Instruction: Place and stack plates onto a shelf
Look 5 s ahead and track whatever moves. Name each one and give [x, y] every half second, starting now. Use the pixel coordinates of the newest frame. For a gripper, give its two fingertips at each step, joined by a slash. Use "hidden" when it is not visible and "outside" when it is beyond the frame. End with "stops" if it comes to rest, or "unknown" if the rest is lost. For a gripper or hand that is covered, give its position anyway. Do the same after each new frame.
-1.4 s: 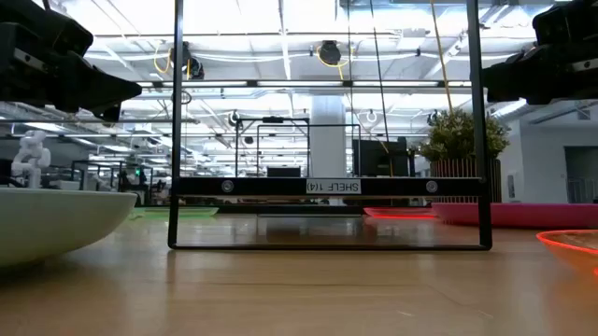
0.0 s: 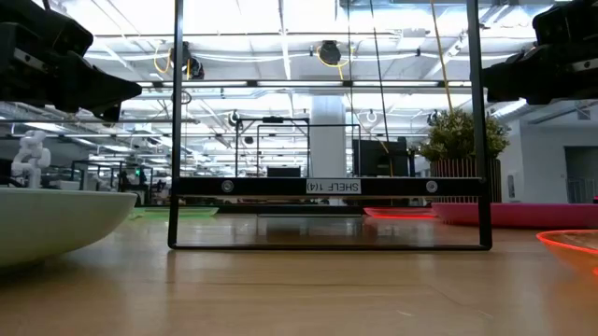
robot's left gripper: [137, 90]/[137, 90] [137, 90]/[137, 90] [137, 90]/[137, 90] [137, 90]/[137, 90] [137, 90]/[137, 90] [137, 90]/[137, 90] [138, 88]/[138, 88] [139, 77]/[139, 77] [140, 83]/[140, 83] [143, 87]/[143, 87] [141, 48]/[141, 48]
robot's right gripper: [477, 86]/[477, 86] [477, 86]/[477, 86] [477, 86]/[477, 86] [477, 86]/[477, 86] [477, 86]/[477, 86] [474, 86]/[474, 86] [472, 54]/[472, 54] outside outside outside [403, 36]/[403, 36]

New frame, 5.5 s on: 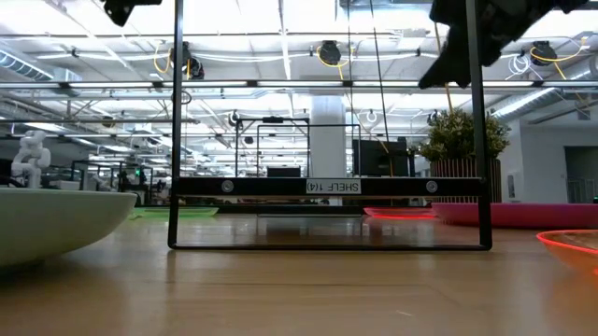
magenta plate: [519, 215] [519, 215] [519, 215] [518, 215] [514, 214] [503, 178] [488, 118] [452, 70] [384, 53] [327, 65] [306, 114]
robot's left gripper: [164, 3]/[164, 3] [182, 30]/[182, 30] [186, 76]/[186, 76] [187, 79]/[187, 79] [195, 71]/[195, 71] [195, 71]/[195, 71] [202, 64]/[202, 64] stops
robot's right gripper: [423, 82]/[423, 82] [461, 98]/[461, 98] [506, 160]/[502, 161] [525, 191]/[512, 189] [532, 215]/[523, 212] [535, 206]/[534, 205] [520, 99]/[520, 99] [494, 39]/[494, 39] [431, 38]/[431, 38] [371, 58]/[371, 58] [353, 117]/[353, 117]

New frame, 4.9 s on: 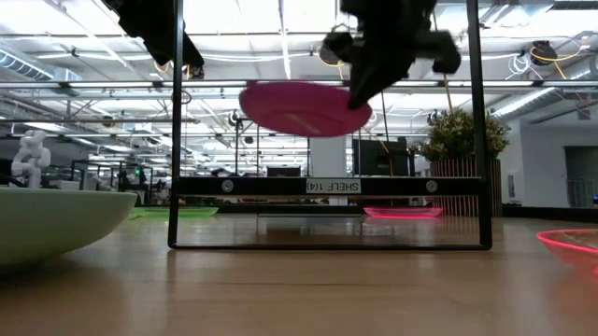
magenta plate: [306, 109] [308, 148] [307, 175] [306, 178] stops
robot's left gripper: [201, 65]/[201, 65] [206, 66]/[206, 66] [206, 66]/[206, 66] [205, 67]/[205, 67] [203, 69]/[203, 69] [201, 71]/[201, 71] [201, 71]/[201, 71] [200, 72]/[200, 72] [187, 100]/[187, 100] [152, 143]/[152, 143] [113, 178]/[115, 178]
robot's right gripper: [354, 109]/[354, 109] [353, 147]/[353, 147] [353, 178]/[353, 178] [353, 180]/[352, 180] [354, 181]/[351, 179] [352, 180]/[345, 175] [351, 179]/[344, 175] [351, 178]/[345, 174] [348, 130]/[344, 128] [380, 67]/[376, 69] [397, 56]/[393, 58]

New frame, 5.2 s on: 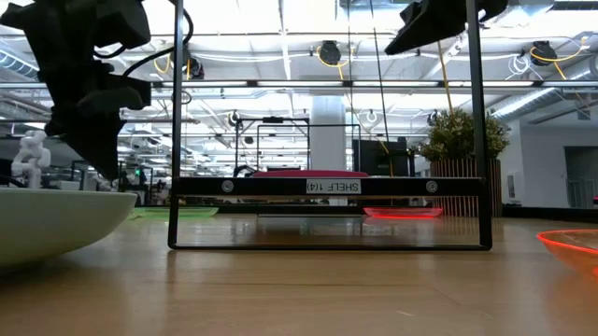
translucent green plate: [92, 215] [92, 215] [92, 215] [92, 215] [92, 215] [92, 215] [95, 211] [127, 183] [168, 136] [230, 89] [281, 54]
robot's left gripper: [113, 180]/[115, 180] [109, 203]/[116, 204] [109, 202]/[120, 204] [97, 216]/[106, 222] [100, 219]/[104, 222] [100, 220]/[100, 220] [99, 205]/[99, 205] [137, 170]/[137, 170] [163, 123]/[163, 123] [208, 72]/[208, 73] [236, 48]/[235, 48]
robot's right gripper: [392, 47]/[389, 48] [385, 37]/[381, 38] [379, 31]/[375, 32] [379, 31]/[375, 31] [379, 31]/[375, 31] [379, 31]/[375, 31] [379, 31]/[375, 31] [385, 39]/[381, 41] [404, 52]/[401, 55] [434, 40]/[428, 45] [456, 33]/[448, 39]

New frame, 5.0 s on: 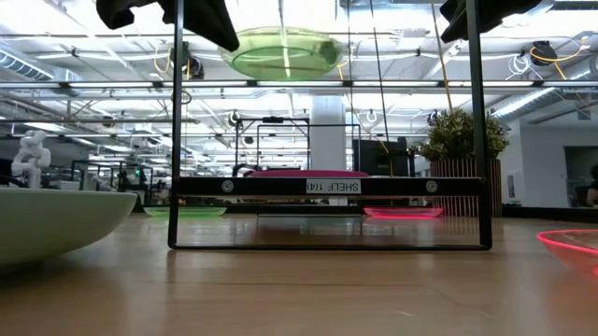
translucent green plate: [281, 54] [292, 54] [300, 83] [308, 109] [315, 135] [323, 159] [319, 162] [320, 174] stops
robot's left gripper: [236, 48]/[235, 48] [238, 54]/[238, 54] [241, 87]/[241, 87] [239, 106]/[239, 106] [239, 121]/[238, 122] [259, 163]/[258, 163] [257, 165]/[257, 165] [262, 162]/[254, 167] [259, 156]/[251, 162] [233, 134]/[225, 139] [203, 116]/[197, 119]
robot's right gripper: [456, 33]/[448, 39] [456, 33]/[447, 38] [431, 28]/[424, 30] stops

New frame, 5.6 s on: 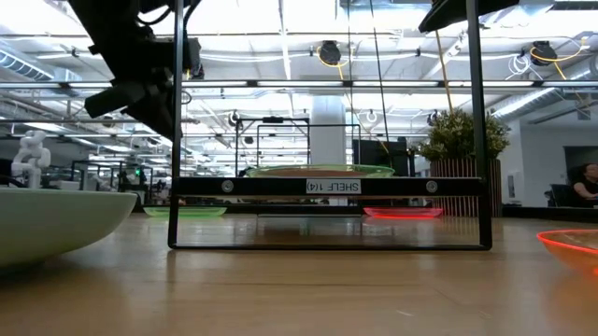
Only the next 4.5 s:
robot's left gripper: [179, 139]/[176, 142] [164, 147]/[162, 150] [161, 150]/[160, 152] [158, 153]/[155, 155] [154, 154]/[151, 156] [149, 152]/[146, 153] stops
robot's right gripper: [430, 26]/[423, 28] [432, 28]/[425, 31] [440, 34]/[433, 38] outside/[486, 9] outside outside outside outside outside outside

